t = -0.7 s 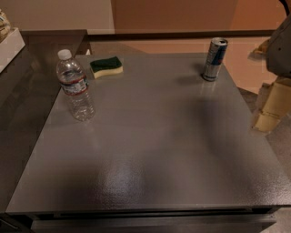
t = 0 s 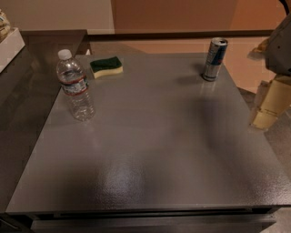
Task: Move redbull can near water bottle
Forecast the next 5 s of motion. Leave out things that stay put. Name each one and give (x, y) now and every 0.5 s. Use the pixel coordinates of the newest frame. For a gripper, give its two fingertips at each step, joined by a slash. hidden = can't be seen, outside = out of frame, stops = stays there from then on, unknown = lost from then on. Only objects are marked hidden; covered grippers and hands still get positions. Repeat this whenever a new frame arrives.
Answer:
blue and silver Red Bull can: (215, 60) (215, 60) (215, 60) (215, 60) (215, 60) (215, 60) (215, 60) (214, 60) (214, 59) (210, 58) (204, 56)
robot gripper: (256, 129)/(251, 56) (244, 114)/(250, 51) (232, 100)/(249, 47) (223, 85)/(249, 42) (215, 72)/(246, 38) (206, 68)/(238, 37) (202, 64)/(232, 39) (204, 60)/(226, 42) (209, 56)/(218, 46) (205, 55)/(214, 44) (199, 53)/(209, 41)

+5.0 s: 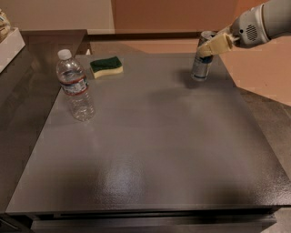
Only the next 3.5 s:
blue and silver Red Bull can: (204, 56) (179, 62) (153, 68) (130, 81) (120, 83) (115, 84) (112, 86) (108, 88)
robot gripper: (199, 53)/(209, 41) (173, 60)/(184, 44) (147, 66)/(159, 46) (124, 80)/(133, 59) (114, 82)/(123, 63) (109, 83)/(118, 64) (106, 85)/(114, 66) (103, 88)/(111, 68)

